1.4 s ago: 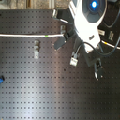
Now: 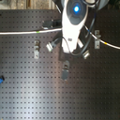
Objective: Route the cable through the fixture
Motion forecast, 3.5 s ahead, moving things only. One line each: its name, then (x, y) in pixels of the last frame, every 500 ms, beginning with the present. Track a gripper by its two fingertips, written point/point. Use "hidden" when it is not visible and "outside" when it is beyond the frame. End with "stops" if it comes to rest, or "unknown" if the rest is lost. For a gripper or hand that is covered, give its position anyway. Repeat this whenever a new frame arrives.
white cable with colored markers: (63, 29) (62, 30) (62, 32) (61, 33) (60, 33) (60, 33) stops
robot's right gripper: (69, 33)/(70, 32) (64, 33)/(64, 32) (62, 33)/(63, 32) (61, 33)/(62, 32) (59, 32)/(59, 31) (59, 32)/(60, 31) (58, 32)/(59, 31) (58, 32)/(59, 31)

